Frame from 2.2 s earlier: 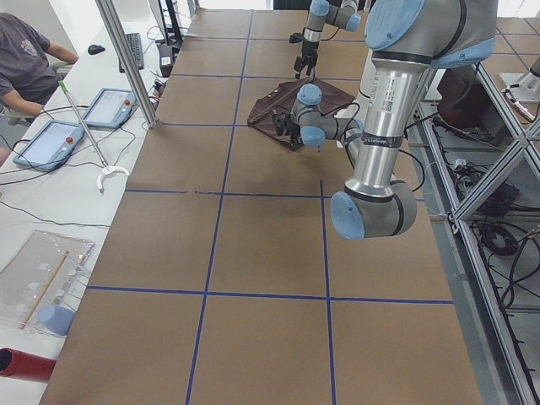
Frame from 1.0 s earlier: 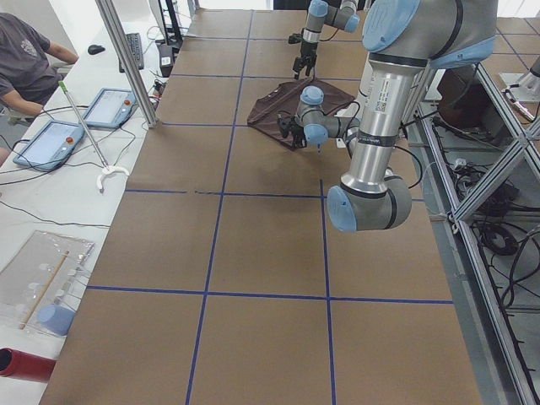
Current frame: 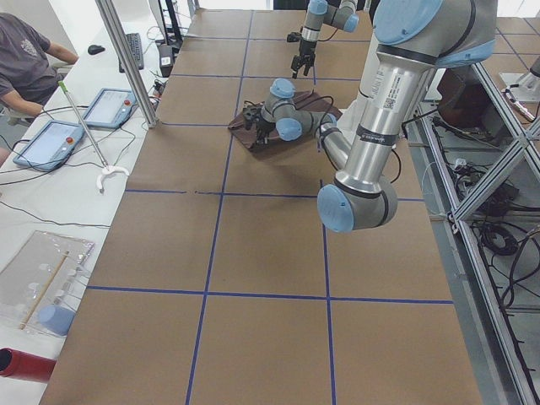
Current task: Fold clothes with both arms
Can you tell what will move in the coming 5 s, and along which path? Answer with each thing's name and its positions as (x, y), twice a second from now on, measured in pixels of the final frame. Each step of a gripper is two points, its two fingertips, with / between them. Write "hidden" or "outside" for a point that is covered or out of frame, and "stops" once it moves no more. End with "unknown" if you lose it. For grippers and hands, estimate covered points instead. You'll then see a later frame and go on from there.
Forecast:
dark brown T-shirt: (283, 120) (265, 127) (249, 133) stops
robot's left gripper: (255, 143)/(255, 143) (203, 138)/(203, 138) (199, 137)/(197, 129) (211, 133)/(210, 122) (213, 134)/(212, 122) (214, 134)/(212, 122) (214, 133)/(212, 121) (214, 132)/(212, 120) (215, 131)/(213, 119) stops
robot's right gripper: (295, 79)/(305, 77) (292, 78)/(303, 76) (288, 82)/(299, 81) (286, 105)/(294, 100) (297, 115)/(297, 105) (300, 118)/(297, 107) (295, 110)/(291, 99) (293, 102)/(290, 92) (288, 106)/(293, 97) (287, 117)/(296, 112) (289, 116)/(297, 111)

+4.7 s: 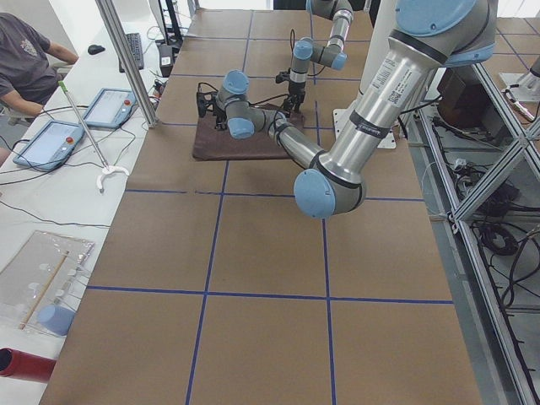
dark brown T-shirt: (249, 134) (249, 134) (249, 134) (249, 134) (249, 134) (250, 134) (251, 133) (257, 130) (262, 127) (267, 125) (267, 125)
robot's left gripper: (216, 128)/(215, 116) (217, 129)/(215, 117) (218, 130)/(216, 118) (217, 130)/(216, 118) (217, 130)/(216, 118) (218, 131)/(217, 119) (224, 128)/(221, 116) (265, 131)/(261, 119) (308, 144)/(303, 134) (324, 151)/(319, 141) (326, 150)/(321, 141)
robot's right gripper: (288, 118)/(296, 113) (289, 115)/(298, 110) (293, 117)/(301, 111) (294, 117)/(299, 114) (294, 117)/(298, 114) (295, 114)/(295, 114) (296, 109)/(296, 109) (307, 105)/(307, 104) (310, 104)/(310, 103) stops

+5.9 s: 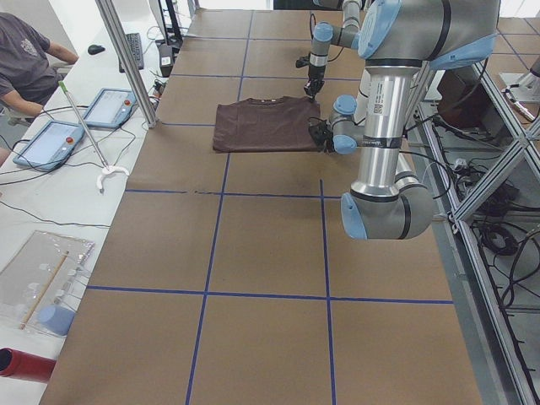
dark brown T-shirt: (267, 125) (268, 124) (268, 124) (263, 123) (258, 122) (254, 122) (250, 122) stops
robot's left gripper: (325, 151)/(321, 144) (323, 146)/(322, 146) (320, 139)/(320, 139) (312, 119)/(312, 119) (284, 109)/(284, 109) (264, 112)/(264, 112) (242, 120)/(242, 120) (213, 131)/(212, 124) (214, 132)/(213, 122) (201, 162)/(204, 153) (184, 208)/(192, 198)
robot's right gripper: (311, 103)/(312, 103) (311, 103)/(312, 103) (313, 101)/(314, 100) (310, 90)/(311, 90) (288, 84)/(289, 84) (269, 85)/(270, 85) (250, 91)/(251, 90) (218, 96)/(225, 94) (210, 80)/(223, 77) (218, 50)/(226, 45) (232, 12)/(235, 6)

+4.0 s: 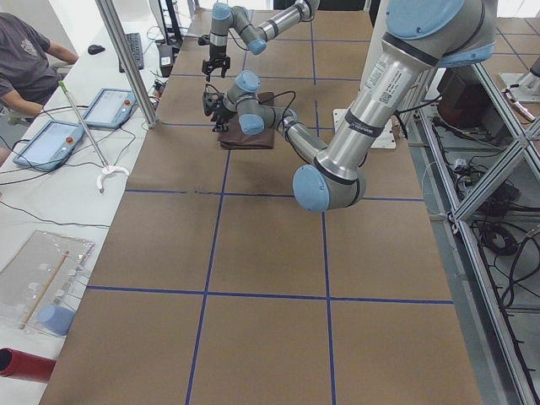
robot's left gripper: (214, 131)/(212, 121) (203, 159)/(206, 150) (184, 206)/(192, 195) (182, 243)/(195, 227) (184, 258)/(201, 233) (194, 268)/(210, 242) (195, 267)/(210, 241) (194, 254)/(210, 229) stops
robot's right gripper: (210, 82)/(223, 78) (217, 53)/(226, 47) (231, 14)/(234, 7) (248, 3)/outside stops

